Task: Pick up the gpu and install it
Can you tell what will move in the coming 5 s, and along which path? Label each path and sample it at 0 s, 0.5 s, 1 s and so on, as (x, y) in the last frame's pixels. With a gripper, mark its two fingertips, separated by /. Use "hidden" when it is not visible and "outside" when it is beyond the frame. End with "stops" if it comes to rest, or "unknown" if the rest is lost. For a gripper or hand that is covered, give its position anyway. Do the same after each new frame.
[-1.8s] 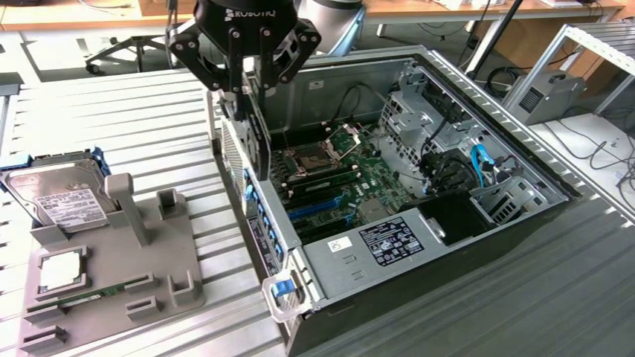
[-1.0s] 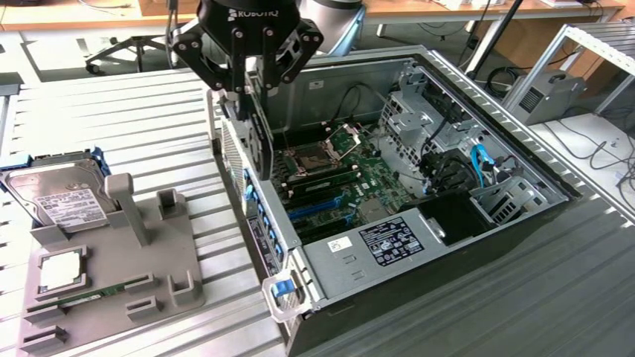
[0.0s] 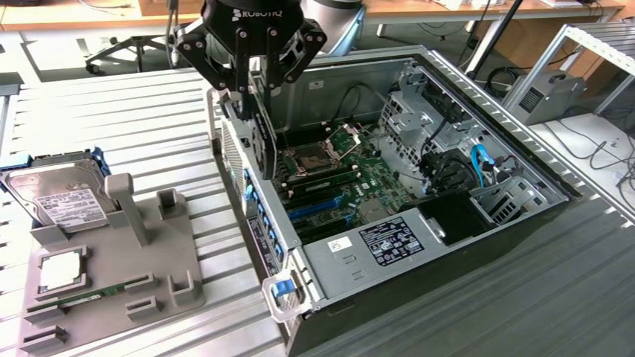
black graphics card: (257, 125) (259, 124) (261, 124) (262, 124) (264, 124) (267, 124) (269, 124) (271, 124) (273, 123) stops
gripper: (262, 113)/(248, 115) (264, 113)/(249, 115) (265, 112)/(251, 114) (267, 112)/(252, 114) (269, 112)/(254, 114) (270, 112)/(256, 114) (272, 112)/(258, 114) (274, 111)/(260, 113) stops

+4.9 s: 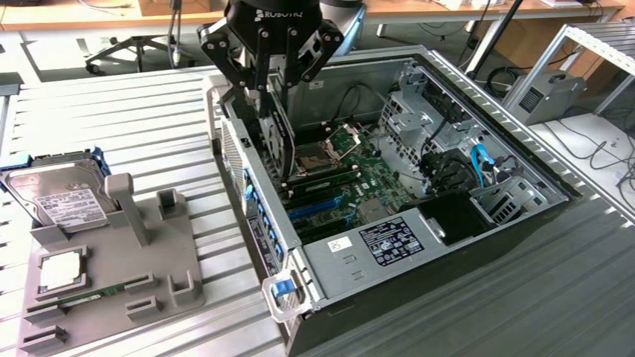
black graphics card: (277, 123) (278, 123) (280, 122) (282, 122) (283, 122) (285, 122) (287, 122) (288, 122) (290, 121) stops
gripper: (278, 111)/(264, 113) (280, 111)/(266, 113) (281, 111)/(267, 113) (283, 110)/(269, 112) (284, 110)/(270, 112) (286, 110)/(272, 112) (287, 110)/(273, 112) (288, 110)/(274, 112) stops

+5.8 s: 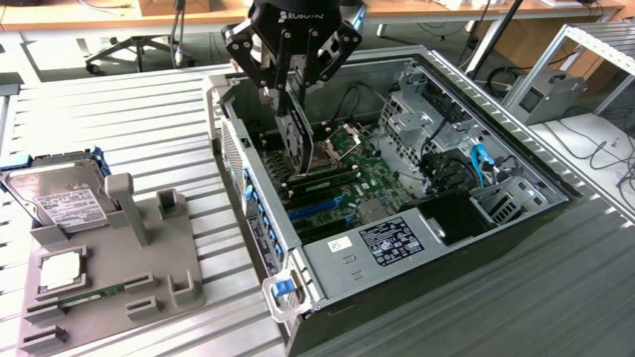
black graphics card: (296, 121) (297, 121) (299, 121) (301, 120) (302, 120) (303, 120) (305, 120) (307, 120) (308, 119) stops
gripper: (295, 110)/(281, 111) (297, 109)/(283, 111) (298, 109)/(284, 111) (299, 109)/(286, 111) (300, 109)/(287, 111) (302, 109)/(289, 111) (303, 109)/(290, 111) (306, 109)/(293, 110) stops

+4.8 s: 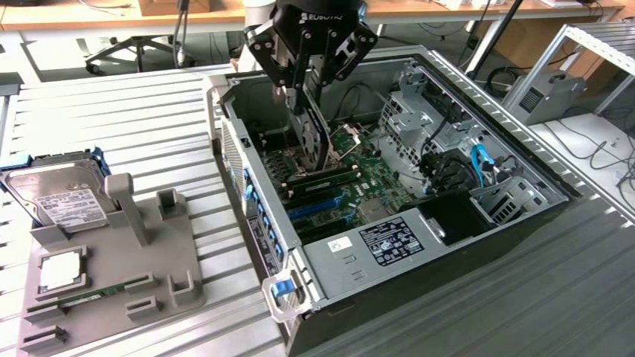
black graphics card: (312, 119) (313, 119) (315, 119) (316, 119) (317, 119) (319, 120) (321, 121) (323, 122) stops
gripper: (310, 108)/(297, 110) (311, 108)/(298, 110) (312, 108)/(299, 110) (314, 108)/(301, 110) (316, 108)/(303, 110) (317, 109)/(305, 111) (320, 110)/(307, 112) (321, 111)/(309, 113) stops

